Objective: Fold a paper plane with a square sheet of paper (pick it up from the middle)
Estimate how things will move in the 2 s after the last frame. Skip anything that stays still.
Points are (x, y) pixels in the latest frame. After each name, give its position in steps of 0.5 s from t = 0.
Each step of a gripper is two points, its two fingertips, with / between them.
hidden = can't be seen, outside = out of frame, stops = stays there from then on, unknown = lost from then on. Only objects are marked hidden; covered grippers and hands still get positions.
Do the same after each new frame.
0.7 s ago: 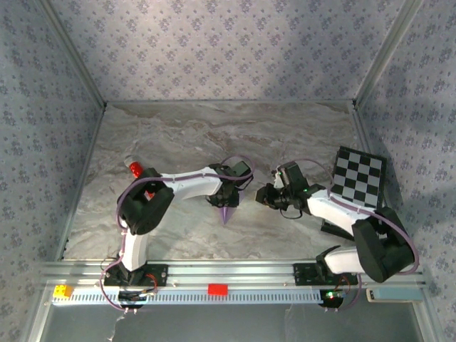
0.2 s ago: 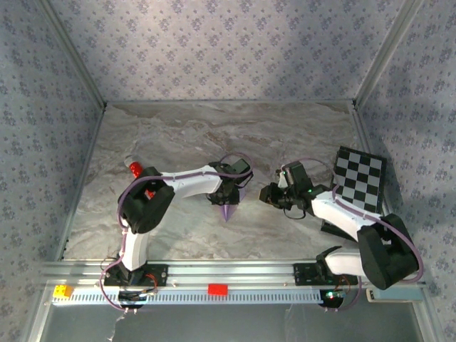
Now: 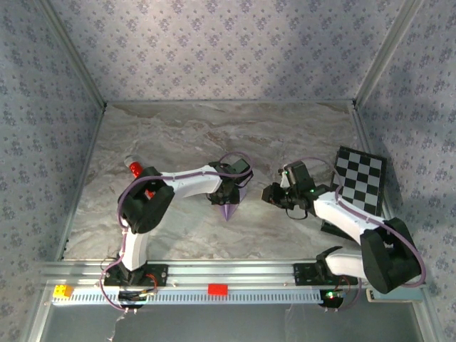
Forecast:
robot's left gripper: (219, 201)/(231, 200) (219, 196)/(231, 195) (192, 177)/(212, 174) (116, 185)/(142, 176) (120, 176)/(146, 171)
robot's right gripper: (262, 197)/(267, 199) (268, 194)/(273, 196) (292, 165)/(310, 168) (309, 167)/(328, 168) (301, 169)/(325, 168)

